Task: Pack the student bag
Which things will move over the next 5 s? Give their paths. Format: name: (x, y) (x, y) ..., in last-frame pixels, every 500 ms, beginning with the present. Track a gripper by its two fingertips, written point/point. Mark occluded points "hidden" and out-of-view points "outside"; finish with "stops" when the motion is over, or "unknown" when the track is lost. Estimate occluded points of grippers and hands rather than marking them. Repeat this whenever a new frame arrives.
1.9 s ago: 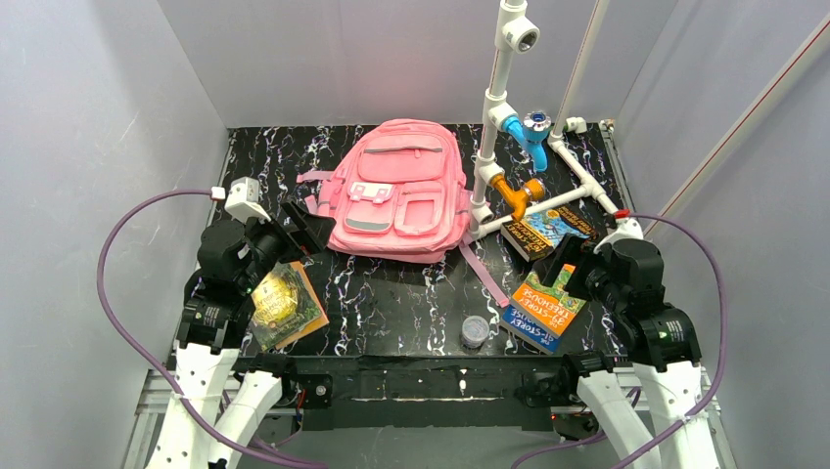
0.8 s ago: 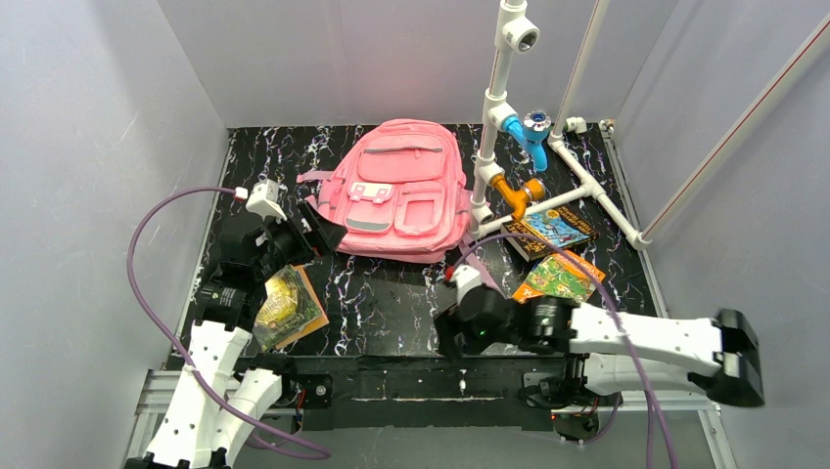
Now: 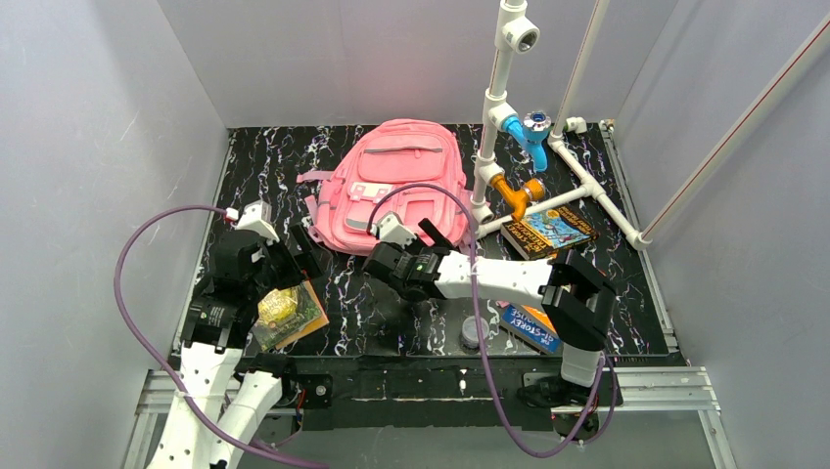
pink backpack: (393, 189) (360, 175) (329, 182) (323, 183) (320, 182) (317, 180) (321, 189) (322, 203) (320, 211) (321, 217) (322, 218)
robot's left gripper: (294, 264)/(331, 252) (296, 269)/(333, 258) (278, 269)/(318, 259) (291, 269)/(329, 260) (300, 272)/(336, 263) (303, 270)/(339, 262) (312, 269)/(346, 258) (294, 204)/(327, 181) (306, 136)/(338, 114) (340, 131)/(378, 126) (355, 134)/(358, 135)
robot's right gripper: (420, 264)/(447, 242) (414, 246)/(422, 238) (313, 261)/(340, 240) (366, 181)/(399, 178) (382, 178)/(406, 180) (379, 183)/(393, 184) (375, 164)/(375, 164) (355, 181)/(355, 181) (350, 202)/(350, 202) (342, 215)/(342, 215) (341, 236)/(363, 212)

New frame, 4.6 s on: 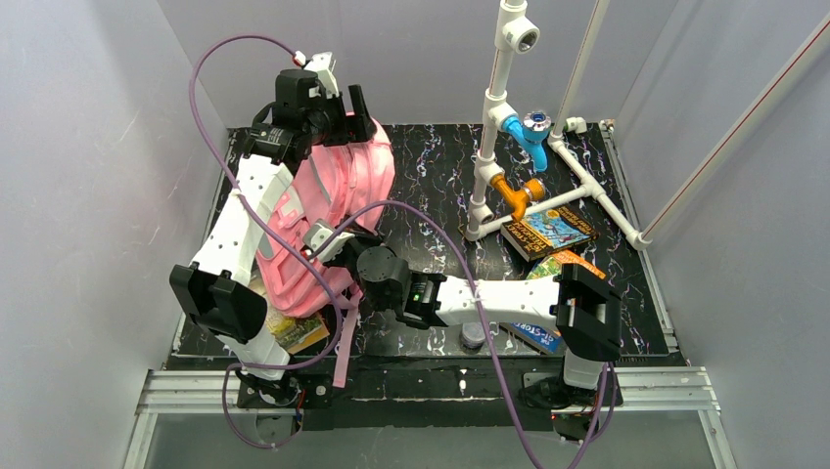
pink backpack: (322, 218) (322, 217) (343, 207) (347, 232) (326, 242) (309, 250) (309, 251) (309, 251) (311, 257) stops
book with yellow and dark green cover: (280, 310) (280, 310) (280, 310) (280, 310) (278, 311) (276, 312) (276, 312) (276, 312) (267, 314) (260, 314) (259, 314)
robot's left gripper: (342, 130)/(374, 127) (356, 134)/(359, 134) (381, 127)/(383, 129) (362, 237)/(364, 240) (326, 261)/(331, 266) (312, 239)/(340, 251) (341, 244)/(366, 244) (352, 254)/(360, 255) (345, 253)/(350, 254) stops
robot's right gripper: (343, 216)/(343, 216) (345, 244)/(374, 212) (385, 257)/(422, 231) (388, 263)/(422, 244) (371, 277)/(402, 263) (385, 268)/(416, 259) (405, 276)/(435, 266) (410, 280)/(440, 270) (407, 282)/(432, 268) (402, 252)/(415, 241) (398, 255)/(408, 247)

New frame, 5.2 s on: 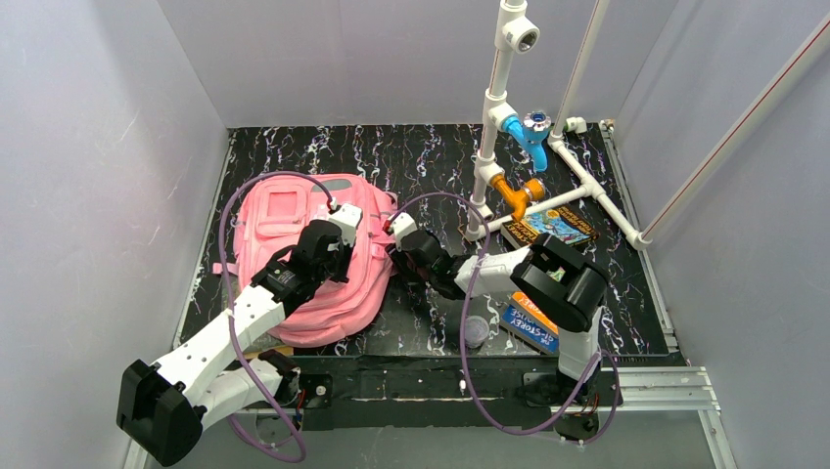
pink backpack: (315, 258) (315, 258) (322, 255) (331, 250) (331, 249) (331, 244) (332, 239) (333, 236) (342, 237) (348, 246) (350, 247)
robot's left gripper: (344, 258)/(348, 259) (344, 256)/(348, 258) (348, 258)/(352, 259) (348, 255)/(353, 256) (349, 255)/(353, 256) (347, 239)/(351, 238) (350, 234)/(354, 233) (353, 227)/(358, 226) (362, 216)/(366, 216) (345, 232)/(380, 229) (355, 287)/(375, 284)
robot's right gripper: (396, 260)/(407, 252) (398, 252)/(398, 252) (408, 263)/(408, 263) (413, 265)/(413, 265) (408, 269)/(408, 269) (389, 282)/(389, 282) (368, 298)/(368, 298) (375, 292)/(375, 292) (400, 277)/(400, 277) (393, 303)/(407, 288) (399, 297)/(408, 290)

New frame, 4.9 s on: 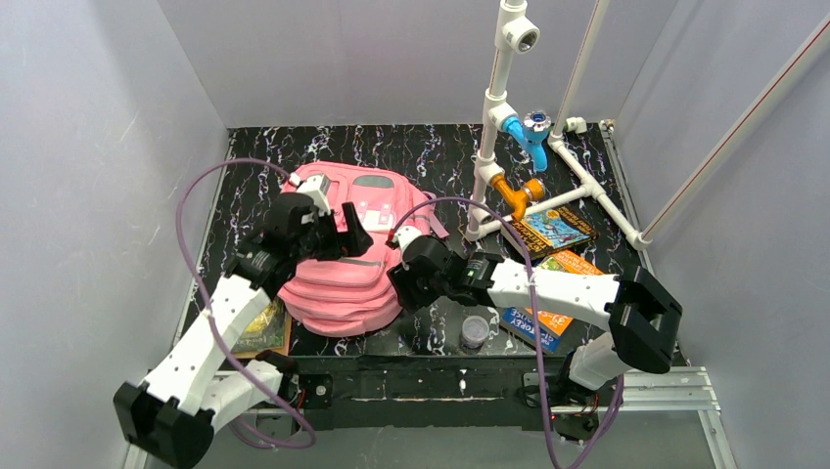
pink backpack: (350, 247) (350, 247) (350, 247) (350, 247) (350, 247) (350, 247) (349, 241) (349, 239) (384, 241) (373, 239) (339, 229)
robot's left gripper: (339, 243)/(373, 240) (358, 294)/(377, 292) (357, 296)/(379, 294) (362, 297)/(379, 294) (359, 296)/(381, 291) (337, 302)/(366, 292) (300, 303)/(337, 286) (310, 297)/(329, 285) (332, 289)/(334, 288) (319, 278)/(320, 277) (310, 275)/(312, 273)
robot's right gripper: (399, 303)/(415, 289) (395, 293)/(405, 286) (388, 303)/(396, 297) (390, 297)/(390, 297) (394, 299)/(401, 293) (389, 307)/(398, 296) (391, 292)/(391, 292) (394, 289)/(394, 289) (364, 326)/(364, 326) (358, 296)/(358, 296) (344, 274)/(344, 274)

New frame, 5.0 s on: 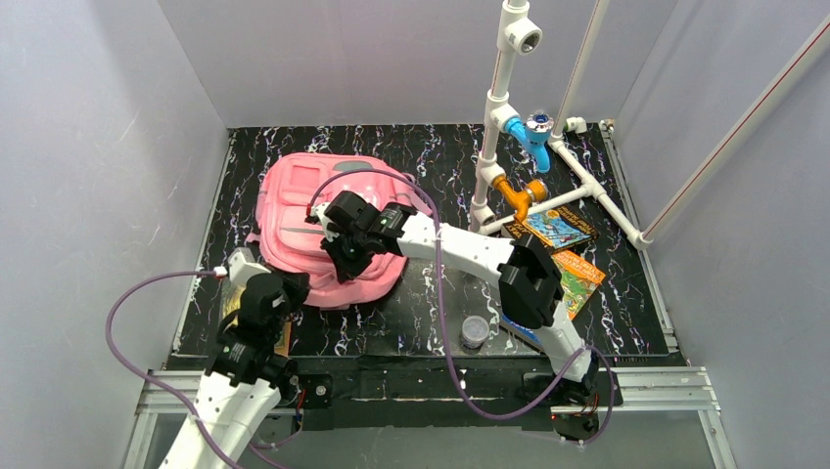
pink backpack: (336, 228) (323, 214) (327, 213) (331, 212) (336, 212) (351, 205) (358, 201) (333, 218) (323, 211) (328, 209) (339, 209)
robot's left gripper: (307, 275)/(309, 273) (356, 262)/(357, 260) (369, 257)/(370, 255) (327, 257)/(362, 243) (322, 251)/(353, 245) (354, 246)/(356, 245) (347, 230)/(349, 228) (331, 241)/(333, 239) (348, 230)/(349, 228) (357, 210)/(358, 207) (341, 239)/(367, 218)
robot's right gripper: (341, 277)/(341, 277) (379, 249)/(379, 249) (386, 257)/(386, 257) (400, 261)/(400, 261) (408, 254)/(408, 254) (422, 244)/(422, 244) (393, 271)/(393, 271) (393, 269)/(393, 269) (412, 235)/(412, 235) (381, 262)/(381, 262) (385, 269)/(385, 269)

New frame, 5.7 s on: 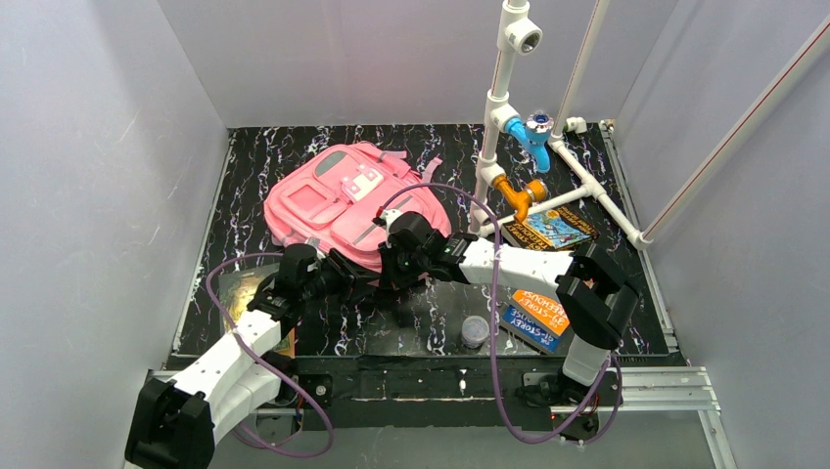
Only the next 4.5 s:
robot's left gripper: (375, 287)/(380, 275) (375, 285)/(377, 276) (379, 288)/(383, 277) (383, 280)/(384, 275) (383, 283)/(383, 279) (382, 285)/(383, 281) (370, 284)/(371, 281) (348, 281)/(349, 278) (349, 300)/(365, 285) (338, 292)/(362, 291)
robot's right gripper: (381, 284)/(381, 284) (381, 283)/(381, 283) (384, 283)/(384, 283) (380, 283)/(380, 283) (388, 277)/(408, 263) (402, 287)/(404, 269) (410, 254)/(410, 254) (422, 253)/(423, 252) (384, 269)/(409, 247) (388, 273)/(416, 261)

